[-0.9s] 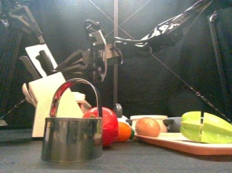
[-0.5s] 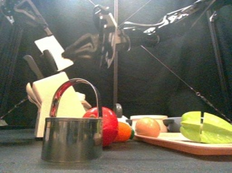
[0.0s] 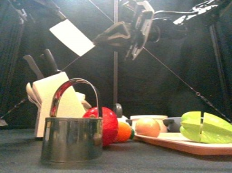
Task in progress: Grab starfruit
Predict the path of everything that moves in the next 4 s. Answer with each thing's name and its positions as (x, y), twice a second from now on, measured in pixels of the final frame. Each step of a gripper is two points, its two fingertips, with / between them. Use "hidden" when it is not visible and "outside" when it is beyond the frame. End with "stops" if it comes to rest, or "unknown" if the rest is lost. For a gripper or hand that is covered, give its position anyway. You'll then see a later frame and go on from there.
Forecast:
green starfruit: (207, 128) (207, 128) (207, 128) (207, 128) (207, 128) (207, 128) (207, 128) (207, 129) (203, 125)
cleaver with white blade: (68, 33) (75, 43) (81, 52) (84, 60) (79, 61) (78, 62) (78, 64) stops
left gripper: (59, 12)/(57, 13) (66, 21)/(63, 23) (72, 30)/(69, 32) (74, 38)/(72, 40) (69, 39)/(67, 41) (69, 40)/(66, 43) stops
right gripper: (93, 42)/(95, 44) (121, 54)/(124, 54) (148, 66)/(152, 65) (177, 79)/(182, 78) (204, 101)/(209, 100) (205, 118)/(213, 115) (201, 129)/(208, 123) (202, 134)/(206, 128) (197, 131)/(201, 125)

